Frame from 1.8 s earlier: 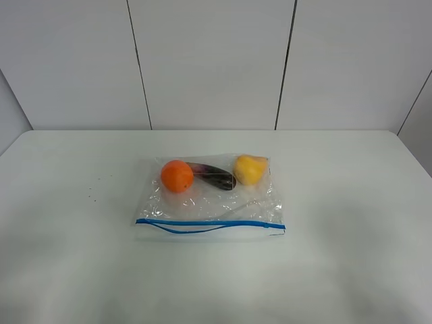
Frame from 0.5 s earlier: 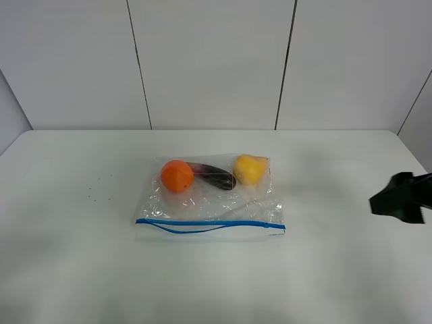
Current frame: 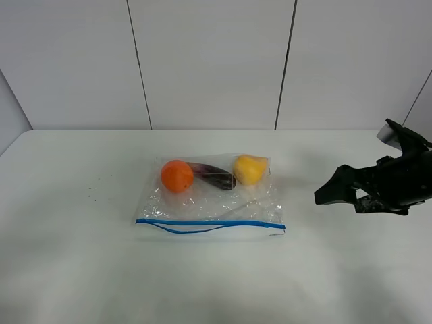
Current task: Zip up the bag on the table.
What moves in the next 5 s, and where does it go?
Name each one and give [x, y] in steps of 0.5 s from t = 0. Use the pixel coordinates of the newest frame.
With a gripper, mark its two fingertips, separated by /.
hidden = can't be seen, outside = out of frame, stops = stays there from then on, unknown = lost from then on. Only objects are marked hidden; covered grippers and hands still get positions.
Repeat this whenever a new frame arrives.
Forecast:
clear zip bag with blue seal: [211, 193] [211, 193] [211, 193] [211, 193] [211, 193] [210, 191] [209, 190] [207, 183] [207, 174] [207, 169] [207, 166]
orange: [177, 176] [177, 176] [177, 176] [177, 176] [177, 176] [176, 174] [175, 173] [175, 167] [178, 163] [180, 160] [182, 159]
purple eggplant: [212, 176] [212, 176] [212, 176] [212, 176] [212, 175] [211, 175] [211, 174] [210, 171] [211, 169] stops
right gripper: [315, 198]/[356, 207] [311, 189]/[328, 210] [294, 192]/[310, 208] [275, 201]/[290, 215] [265, 209]/[276, 219] [268, 212]/[274, 218] [269, 212]/[272, 216] [266, 203]/[268, 207] [266, 186]/[268, 191] [267, 179]/[268, 184] [267, 176]/[269, 181]

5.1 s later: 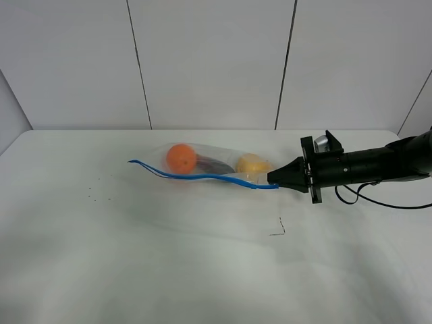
left gripper: outside outside outside [68, 145]/[63, 162] [143, 152]/[141, 184] [182, 163]/[183, 194] [221, 169]/[221, 199] [248, 172]/[247, 201] [257, 176]/[256, 202] [257, 183]/[256, 196] [255, 189]/[255, 193]

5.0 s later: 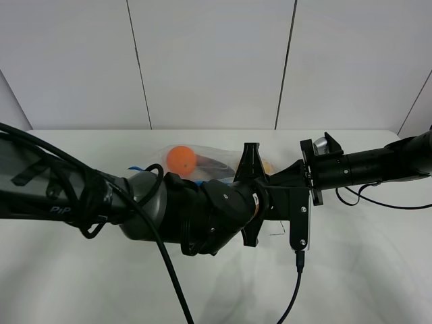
clear zip bag with blue seal: [207, 168] [207, 168] [207, 169] [207, 169] [207, 169] [208, 170] [209, 171] [211, 168] [213, 166] stops
orange: [181, 161] [181, 161] [181, 161] [181, 161] [181, 161] [183, 162] [184, 163] [189, 159] [194, 155] stops
purple eggplant: [212, 167] [212, 167] [212, 167] [212, 167] [212, 167] [213, 168] [215, 169] [218, 166] [222, 163] stops
yellow pear: [253, 168] [253, 168] [253, 168] [253, 168] [253, 168] [254, 168] [254, 169] [257, 168] [260, 167] stops
left gripper: [255, 189]/[255, 192] [254, 189]/[254, 192] [250, 187]/[250, 190] [248, 186]/[248, 189] [248, 186]/[248, 189] [243, 188]/[243, 190] [236, 190]/[236, 192] [217, 182]/[217, 185] [199, 175]/[199, 178] [180, 168]/[180, 170] [168, 168]/[168, 171]

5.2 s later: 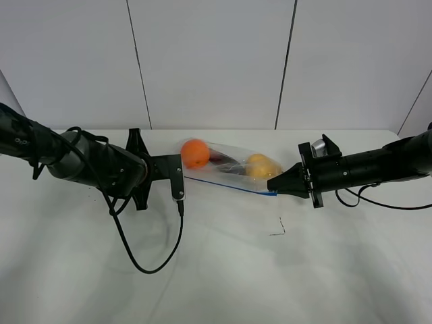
left gripper: [163, 169]/[163, 171] [159, 168]/[159, 170] [152, 163]/[153, 173] [144, 139]/[147, 154] [136, 110]/[141, 128] [66, 80]/[56, 99] outside outside outside outside outside

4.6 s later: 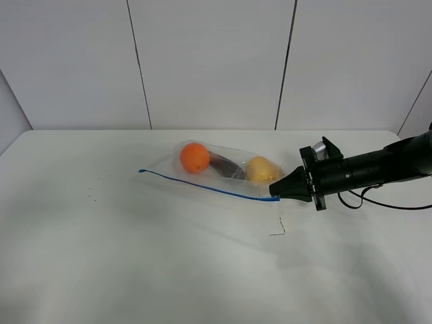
clear zip bag with blue seal: [214, 170] [214, 170] [214, 170] [214, 170] [214, 170] [214, 170] [214, 170] [214, 170] [214, 171] [216, 177] [218, 185]
right gripper: [269, 188]/[271, 193] [269, 188]/[271, 193] [269, 188]/[271, 193] [269, 188]/[271, 193] [269, 188]/[271, 193] [269, 188]/[271, 193] [269, 188]/[271, 193] [269, 188]/[271, 193] [269, 189]/[271, 194] [265, 175]/[278, 199] [283, 168]/[310, 182]

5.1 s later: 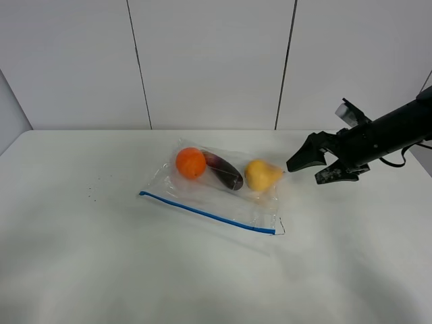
right gripper: [287, 167]/[316, 179] [344, 175]/[390, 173] [389, 163]/[427, 164] [407, 180]/[431, 183] [413, 217]/[431, 223] outside outside outside outside outside outside

